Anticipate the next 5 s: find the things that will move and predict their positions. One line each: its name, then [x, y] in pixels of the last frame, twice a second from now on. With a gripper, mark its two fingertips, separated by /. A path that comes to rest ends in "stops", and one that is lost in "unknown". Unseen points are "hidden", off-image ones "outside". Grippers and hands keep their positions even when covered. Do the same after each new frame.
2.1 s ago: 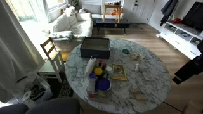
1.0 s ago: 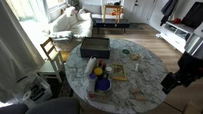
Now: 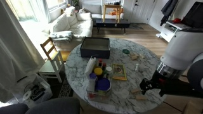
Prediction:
wooden block: [141, 98] [141, 98] [141, 98] [141, 98] [141, 98] [141, 97] [140, 95] [139, 92] [138, 89] stops
gripper: [159, 95]/[143, 93] [151, 96]/[137, 95] [145, 96]/[133, 95] [145, 96]/[134, 96] [146, 96]/[134, 97] [145, 96]/[135, 97] [143, 91]/[134, 92] [139, 85]/[130, 87] [139, 85]/[131, 89] [140, 86]/[132, 90] [140, 88]/[132, 91]

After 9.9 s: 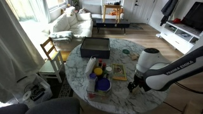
wooden block: [136, 89] [135, 89] [135, 89] [135, 89] [134, 90] [133, 90] [133, 89] [132, 87] [131, 91] [129, 94] [127, 94]
gripper: [139, 87]/[131, 91] [139, 87]/[131, 92] [138, 86]/[131, 92] [138, 87]/[132, 93] [137, 88]/[130, 94] [136, 88]/[130, 94] [135, 87]/[129, 92] [134, 84]/[129, 90] [134, 87]/[129, 95] [132, 89]/[127, 98] [129, 89]/[125, 98]

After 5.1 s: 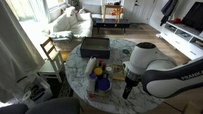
wooden block: [127, 94] [125, 94] [124, 93] [123, 92] stops

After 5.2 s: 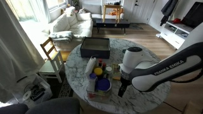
wooden block: [122, 92] [122, 92] [122, 92] [122, 92] [123, 91] [125, 89] [127, 88] [130, 87] [133, 86] [134, 86] [136, 85]
gripper: [125, 88]/[121, 97] [124, 89]/[121, 96] [125, 88]/[121, 96] [125, 89]/[121, 96] [125, 88]/[122, 95] [127, 86]/[123, 93] [129, 86]/[125, 92] [133, 85]/[129, 91] [136, 84]/[131, 91] [138, 85]/[132, 91] [140, 86]/[134, 93]

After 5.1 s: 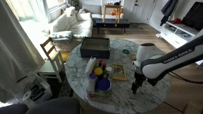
gripper: [140, 86]/[134, 93] [141, 85]/[136, 92] [148, 85]/[143, 93] [140, 78]/[135, 87] [134, 76]/[129, 84] [131, 77]/[126, 84] [130, 78]/[124, 85] [131, 81]/[126, 86] [130, 83]/[127, 87] stops

